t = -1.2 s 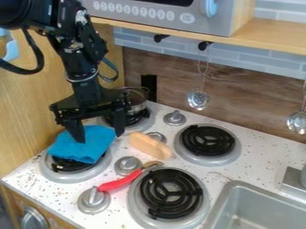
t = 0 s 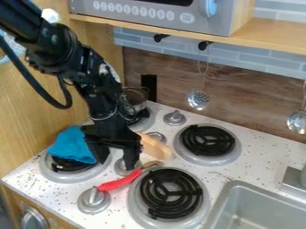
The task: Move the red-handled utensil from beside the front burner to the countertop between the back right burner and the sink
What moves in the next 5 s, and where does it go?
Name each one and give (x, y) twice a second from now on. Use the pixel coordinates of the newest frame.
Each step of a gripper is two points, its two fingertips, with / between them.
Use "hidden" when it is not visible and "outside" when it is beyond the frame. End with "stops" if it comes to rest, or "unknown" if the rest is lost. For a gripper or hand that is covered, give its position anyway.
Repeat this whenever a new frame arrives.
red-handled metal spoon: (131, 176) (131, 176) (131, 176) (130, 176) (130, 174) (126, 170) (132, 159) (156, 152) (192, 146) (212, 145) (228, 152)
black robot gripper: (102, 163)/(130, 170) (106, 170)/(131, 179) (110, 177)/(133, 188) (112, 179)/(131, 190) (111, 178)/(127, 187) (112, 176)/(123, 184) (118, 168)/(128, 175) (145, 162)/(156, 167) (186, 156)/(198, 158) (207, 156)/(220, 157) (219, 161)/(233, 164)

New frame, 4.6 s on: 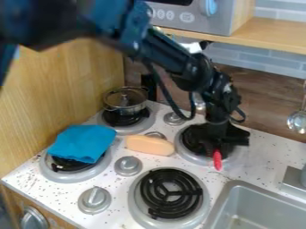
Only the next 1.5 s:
red-handled metal spoon: (217, 146) (231, 153) (239, 164) (239, 164)
black robot gripper: (211, 157)/(224, 158) (221, 162)/(235, 165) (204, 168)/(234, 173) (157, 152)/(188, 155)

